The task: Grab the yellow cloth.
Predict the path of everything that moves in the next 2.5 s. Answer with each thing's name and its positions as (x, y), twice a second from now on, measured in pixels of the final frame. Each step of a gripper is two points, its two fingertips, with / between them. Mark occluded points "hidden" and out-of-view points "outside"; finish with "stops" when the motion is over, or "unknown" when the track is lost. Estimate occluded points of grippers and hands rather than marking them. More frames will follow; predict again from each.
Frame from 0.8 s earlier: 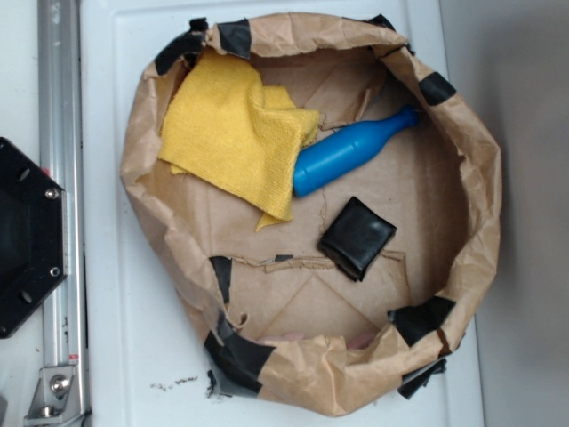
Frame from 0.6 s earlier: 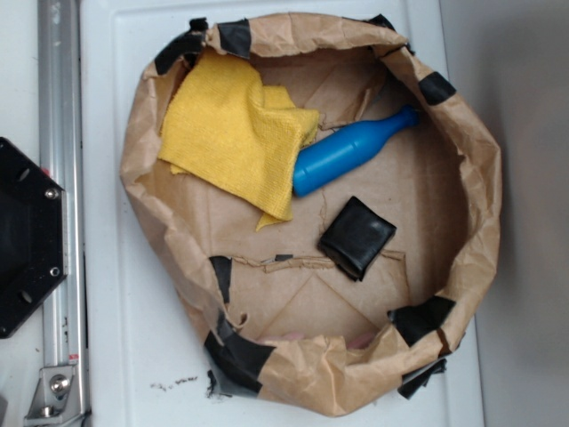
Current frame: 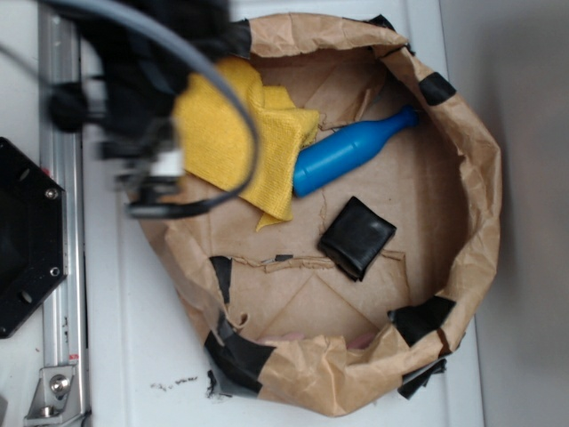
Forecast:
blue plastic bottle: (349, 152) (349, 152) (353, 162) (357, 172) stops
robot's right gripper: (169, 51)/(167, 167) (309, 129)/(275, 215) (292, 116)/(256, 182) (268, 102)/(244, 150) (252, 107)/(244, 135) (280, 130)/(281, 161)

